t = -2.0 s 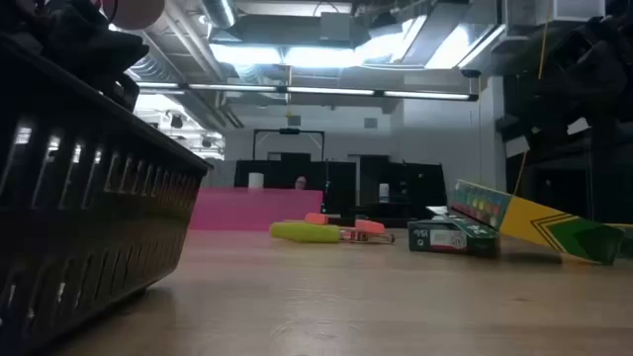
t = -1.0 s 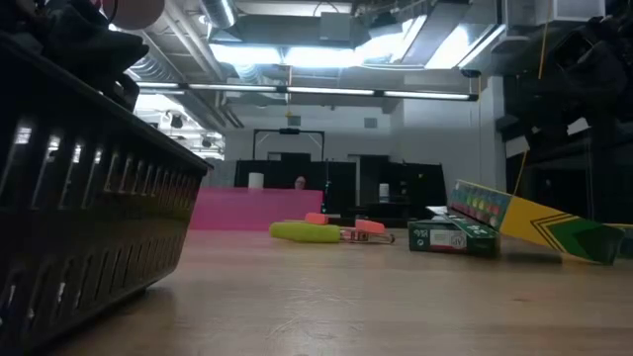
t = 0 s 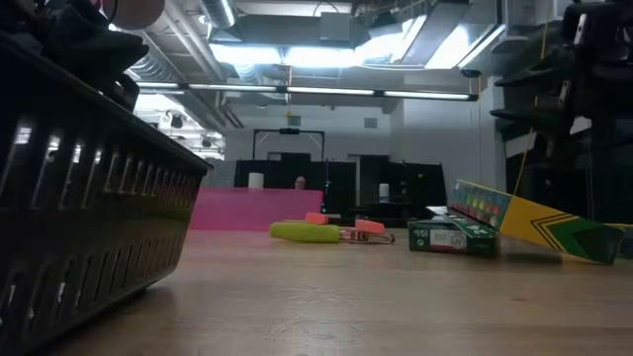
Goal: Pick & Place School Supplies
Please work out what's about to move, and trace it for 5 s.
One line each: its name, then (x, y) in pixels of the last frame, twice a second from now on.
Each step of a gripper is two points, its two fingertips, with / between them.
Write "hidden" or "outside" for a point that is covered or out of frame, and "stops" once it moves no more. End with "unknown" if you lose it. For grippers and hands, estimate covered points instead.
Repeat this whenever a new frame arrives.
green and yellow crayon box: (453, 236) (453, 236) (453, 236) (453, 236) (453, 236) (453, 236) (453, 236) (453, 236) (453, 236) (453, 236) (432, 217)
robot's left gripper: (147, 50)/(142, 44) (171, 53)/(170, 49) (173, 58)/(172, 54) (178, 63)/(177, 55) (235, 36)/(237, 29) (215, 48)/(222, 36) (214, 18)/outside (216, 11)/outside (218, 5)/outside stops
robot's right gripper: (495, 83)/(492, 111) (500, 20)/(490, 50) (507, 6)/(495, 36) outside/(504, 22) outside/(495, 20) (529, 92)/(538, 116) (508, 162)/(522, 188) (503, 188)/(518, 211) (490, 197)/(506, 220) (474, 211)/(491, 230) (448, 190)/(449, 191)

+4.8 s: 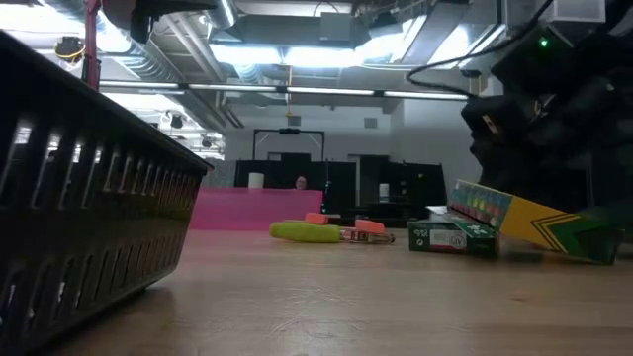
green and yellow crayon box: (453, 236) (390, 178) (310, 130) (289, 155) (301, 173) (302, 185) (300, 195) (300, 200) stops
crayon box with colored dots: (534, 223) (532, 248) stops
robot's left gripper: (218, 4)/outside (218, 3)/outside (216, 4)/outside (211, 1)/outside outside outside outside outside outside outside outside
robot's right gripper: (467, 210)/(472, 217) (396, 113)/(396, 114) (310, 102)/(310, 102) (291, 128)/(291, 128) (312, 142)/(312, 142) (310, 159)/(310, 159) (303, 152)/(312, 160) (308, 110)/(317, 118) (499, 132)/(507, 144) (595, 171)/(615, 179) outside

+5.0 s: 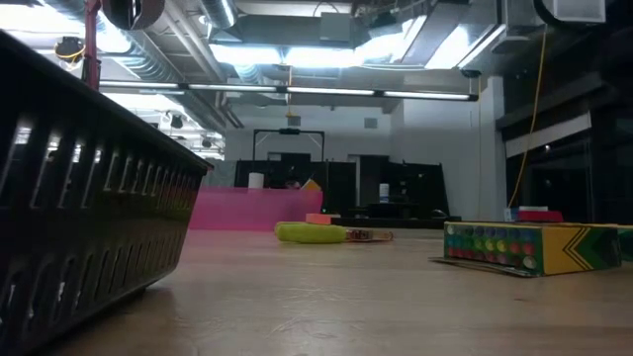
green and yellow crayon box: (607, 240) (607, 240) (564, 237) (514, 234) (514, 234) (514, 234) (471, 232) (442, 230) (442, 230) (442, 230) (433, 223)
robot's right gripper: outside outside (590, 243)/(609, 246) (471, 211)/(484, 218) (545, 196)/(561, 200) (557, 221)/(574, 222) (462, 214)/(474, 219) (400, 157)/(410, 164) (404, 203)/(415, 208) (405, 204)/(417, 209) (398, 214)/(410, 218)

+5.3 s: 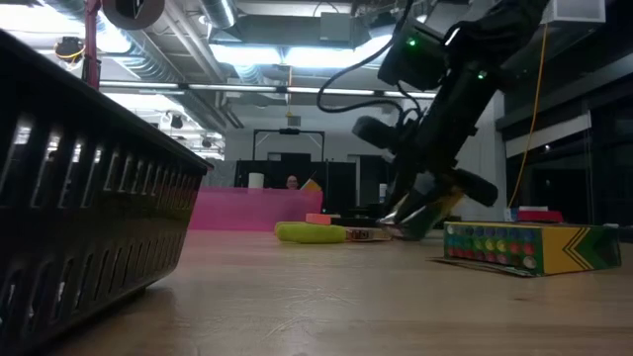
green and yellow crayon box: (421, 214) (388, 208) (381, 207) (376, 206) (391, 206) (404, 206) (401, 210) (394, 217) stops
pink eraser: (366, 234) (349, 234) stops
robot's left gripper: outside outside outside outside outside outside outside outside outside outside (185, 34)/(186, 30)
robot's right gripper: (381, 214)/(392, 219) (341, 226)/(352, 229) (344, 237)/(356, 238) (353, 239)/(364, 238) (372, 236)/(382, 233) (397, 240)/(406, 236) (390, 235)/(400, 231) (374, 162)/(385, 163) (389, 121)/(396, 123) (418, 122)/(418, 122) (397, 184)/(400, 177)

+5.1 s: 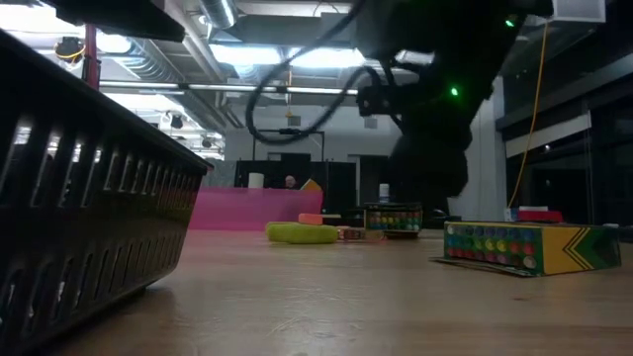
green and yellow crayon box: (393, 219) (393, 219) (396, 222) (361, 167) (325, 112) (292, 70) (284, 93) (271, 132) (280, 151) (287, 165) (286, 177)
robot's left gripper: (184, 35)/(184, 31) (183, 34)/(183, 31) (182, 38)/(181, 36) (180, 38)/(180, 35) (181, 32)/(188, 17) (194, 12)/outside (198, 8)/outside outside outside stops
robot's right gripper: (403, 201)/(406, 191) (401, 200)/(406, 186) (408, 222)/(413, 210) (406, 205)/(407, 204) (353, 74)/(353, 74) (304, 33)/(304, 33) (285, 62)/(285, 62) (270, 106)/(270, 106) (286, 125)/(286, 125) (295, 138)/(295, 138) (300, 144)/(301, 145)

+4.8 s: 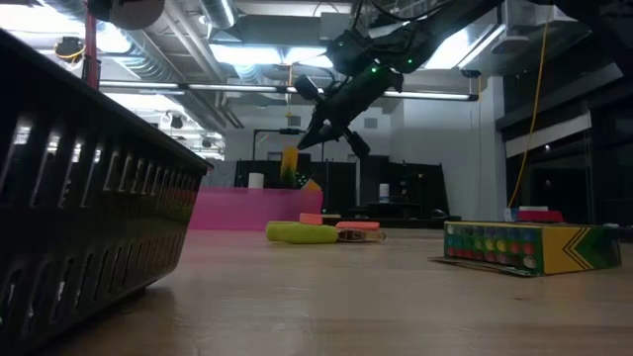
green and yellow crayon box: (288, 172) (283, 186) (278, 199) stops
robot's left gripper: outside outside outside outside outside outside (168, 8)/outside outside (170, 5)/outside (156, 26)/outside (157, 20)/outside
robot's right gripper: (299, 143)/(300, 144) (302, 145)/(302, 146) (303, 147)/(306, 150) (301, 137)/(304, 140) (354, 101)/(356, 106) (563, 129)/(552, 136) outside (619, 232)/(626, 236) (415, 186)/(424, 193) outside (516, 252)/(527, 258)

